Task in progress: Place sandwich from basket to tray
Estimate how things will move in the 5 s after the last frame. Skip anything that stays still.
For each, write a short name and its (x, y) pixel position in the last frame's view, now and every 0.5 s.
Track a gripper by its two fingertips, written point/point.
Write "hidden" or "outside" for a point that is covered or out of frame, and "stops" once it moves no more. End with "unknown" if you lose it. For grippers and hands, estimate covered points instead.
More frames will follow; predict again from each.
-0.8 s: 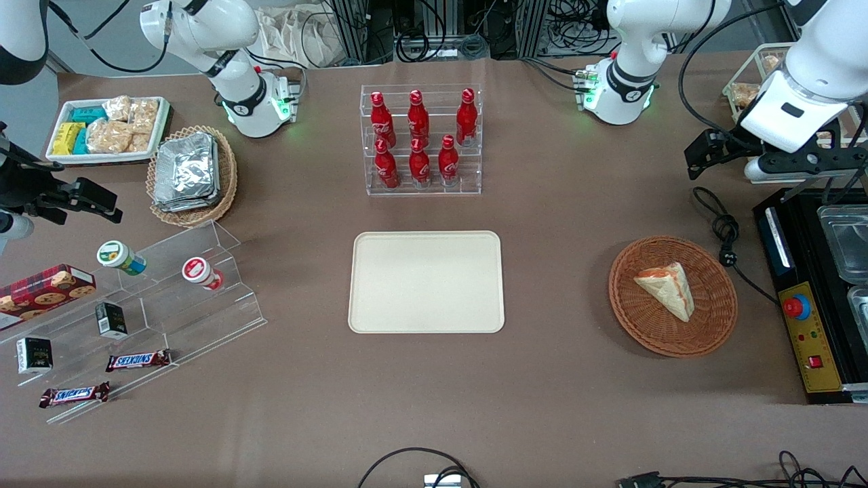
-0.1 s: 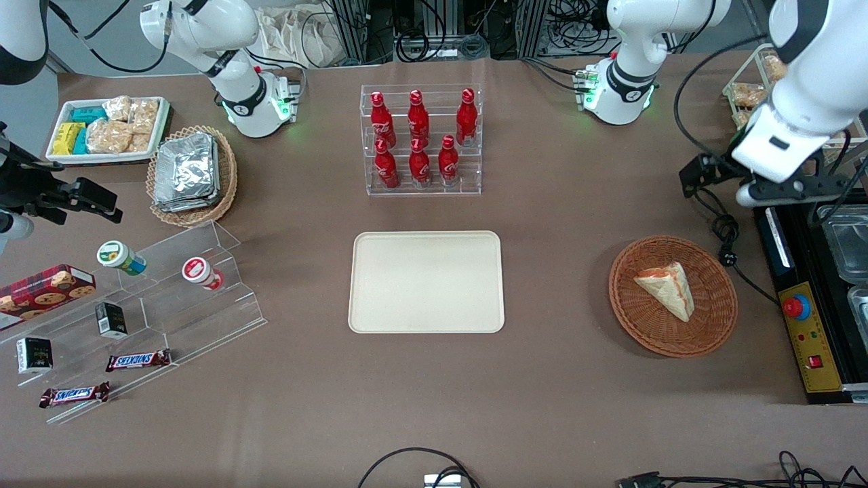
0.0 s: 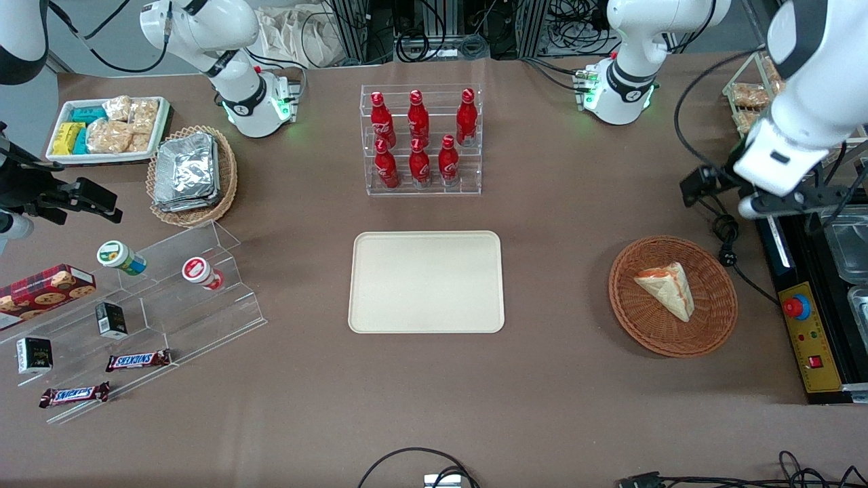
triangular sandwich: (669, 289) (669, 289) (669, 289) (668, 290) (667, 290) (669, 276) (664, 264) (599, 272) (533, 281) (487, 287) (487, 287)
gripper: (688, 203)/(739, 196) (683, 271)/(717, 250) (663, 296)/(690, 274) (658, 295)/(681, 274) (663, 288)/(671, 280) (687, 279)/(698, 274) (663, 239)/(675, 239) (551, 223)/(560, 223) (497, 255)/(505, 255) (487, 270)/(494, 270) (486, 277)/(492, 277)

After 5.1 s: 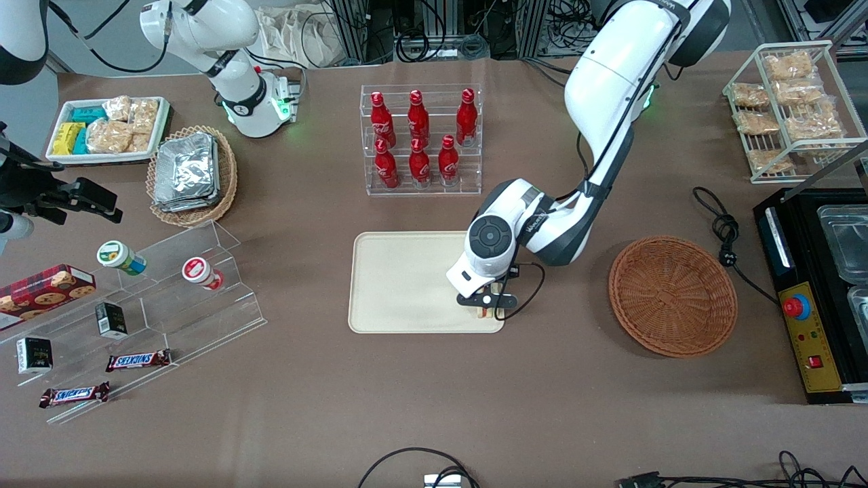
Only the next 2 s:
gripper: (485, 277)/(493, 277) (467, 276)/(500, 278) (497, 290)/(540, 289) (590, 272)/(639, 264) (688, 215)/(738, 206)

